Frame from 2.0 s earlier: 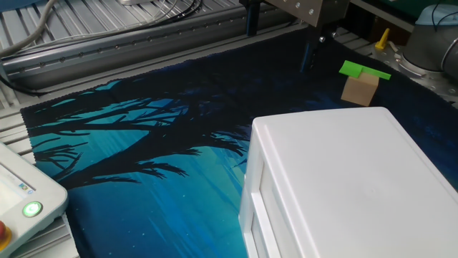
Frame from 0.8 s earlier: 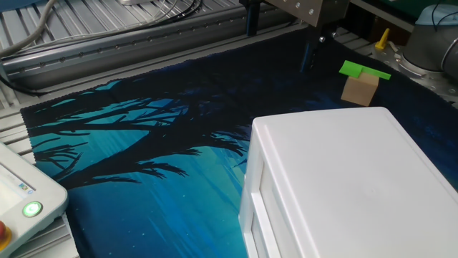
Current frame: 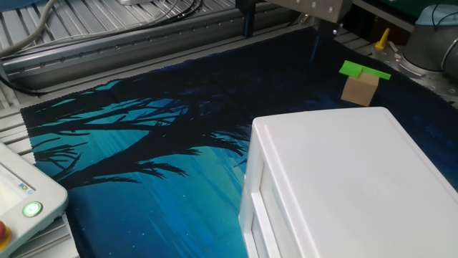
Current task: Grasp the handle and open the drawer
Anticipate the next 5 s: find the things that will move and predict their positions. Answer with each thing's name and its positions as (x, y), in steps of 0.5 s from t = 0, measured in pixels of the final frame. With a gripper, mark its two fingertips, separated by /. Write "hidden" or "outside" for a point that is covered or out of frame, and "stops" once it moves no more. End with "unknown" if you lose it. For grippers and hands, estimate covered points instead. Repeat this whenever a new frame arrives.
Schunk parallel gripper: (248, 37)/(313, 64) (253, 41)/(308, 60) (263, 45)/(297, 56) (277, 50)/(283, 52) (277, 50)/(282, 52) (276, 50)/(282, 52) (276, 50)/(281, 52) (275, 50)/(281, 52) (274, 50)/(280, 52) (274, 50)/(280, 52) (270, 52)/(278, 54)

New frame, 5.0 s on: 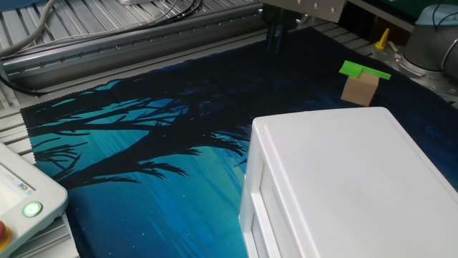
Schunk parallel gripper: (270, 52)/(278, 54) (256, 50)/(294, 60) (250, 49)/(300, 62) (250, 49)/(300, 62) (250, 49)/(299, 62) (249, 49)/(299, 62) (249, 49)/(298, 61) (248, 49)/(298, 60) (245, 50)/(295, 60) (242, 51)/(292, 59) (240, 53)/(290, 59)

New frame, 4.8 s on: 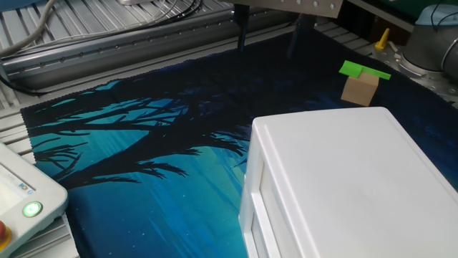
Schunk parallel gripper: (240, 52)/(291, 59) (238, 54)/(288, 60) (236, 57)/(286, 61) (235, 58)/(284, 60) (238, 56)/(285, 51) (245, 61)/(292, 55) (246, 76)/(296, 68) (252, 95)/(305, 88) (259, 110)/(313, 104) (265, 117)/(319, 110) (272, 122)/(326, 115)

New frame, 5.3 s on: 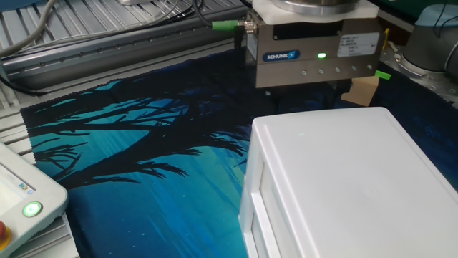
white plastic drawer: (346, 195) (346, 195) (346, 195) (346, 195) (346, 195) (346, 195) (346, 195) (346, 195) (343, 190) (337, 181) (331, 172)
Schunk parallel gripper: (276, 125)/(331, 118) (280, 126)/(334, 119) (284, 128)/(339, 120) (286, 127)/(338, 121) (288, 127)/(336, 121) (293, 126)/(328, 122) (298, 125)/(321, 123) (301, 125)/(315, 123) (298, 120)/(311, 119) (293, 113)/(307, 111) (289, 105)/(303, 104)

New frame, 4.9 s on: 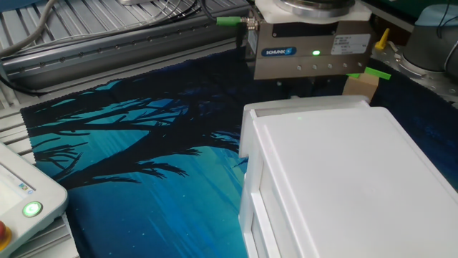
white plastic drawer: (332, 173) (327, 165) (322, 156) (318, 149) (313, 141) (310, 136) stops
Schunk parallel gripper: (290, 107)/(303, 105) (286, 100)/(300, 98) (281, 92)/(295, 91) (278, 87)/(292, 85) (274, 80)/(288, 78) (268, 75)/(289, 72) (260, 75)/(298, 72) (254, 75)/(304, 70) (255, 64)/(304, 62) (257, 42)/(303, 47) (259, 33)/(305, 43)

